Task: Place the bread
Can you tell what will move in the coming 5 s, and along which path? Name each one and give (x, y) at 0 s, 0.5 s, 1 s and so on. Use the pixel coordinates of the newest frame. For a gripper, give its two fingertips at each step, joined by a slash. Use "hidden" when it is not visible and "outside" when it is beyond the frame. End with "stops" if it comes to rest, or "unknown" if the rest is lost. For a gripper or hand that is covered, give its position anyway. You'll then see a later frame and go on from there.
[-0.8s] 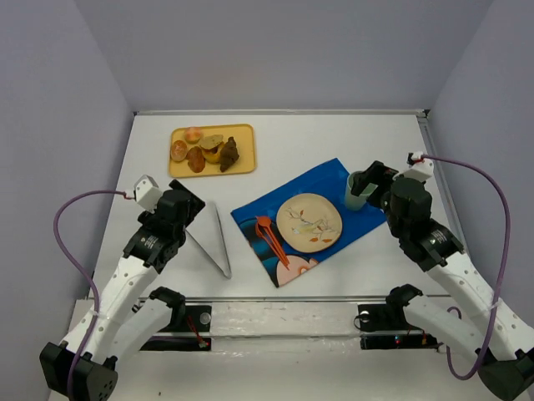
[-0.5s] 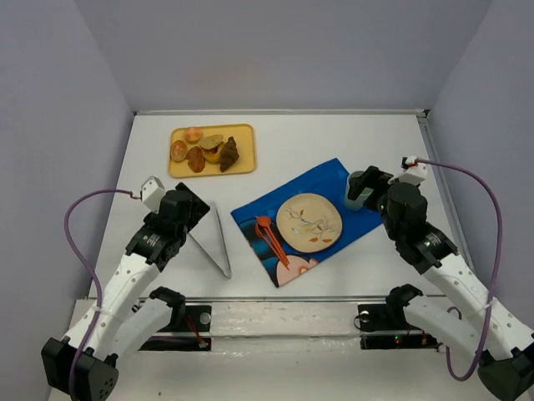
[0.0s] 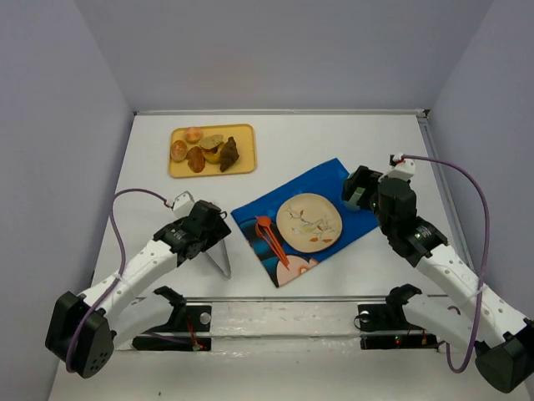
dark brown croissant: (229, 155) (229, 155) (229, 155) (229, 155) (229, 155) (229, 155) hidden hidden hidden hidden (299, 188)
metal tongs: (209, 240) (209, 240) (210, 239) (211, 239) (219, 213) (228, 188) hidden (224, 165) (224, 167) (227, 159) (270, 204)
robot's left gripper: (201, 245)/(223, 230) (200, 253)/(223, 238) (201, 252)/(222, 241) (208, 242)/(216, 239) (213, 212)/(220, 209) (221, 187)/(239, 186) (216, 174)/(232, 177) (214, 170)/(228, 174) (216, 174)/(231, 178) (220, 169)/(231, 171) (263, 193)/(274, 197)

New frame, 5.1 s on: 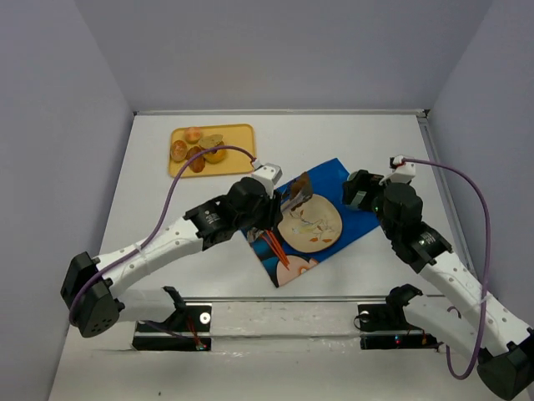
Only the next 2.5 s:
dark brown croissant: (299, 188) (304, 221) (299, 226) stops
metal tongs: (279, 214) (286, 239) (275, 228) (227, 237) (214, 250) (218, 253)
robot's left gripper: (270, 212)/(281, 216) (274, 239)/(290, 246) (265, 230)/(282, 234) (220, 235)/(240, 228) (198, 264)/(222, 249) (201, 240)/(226, 223)

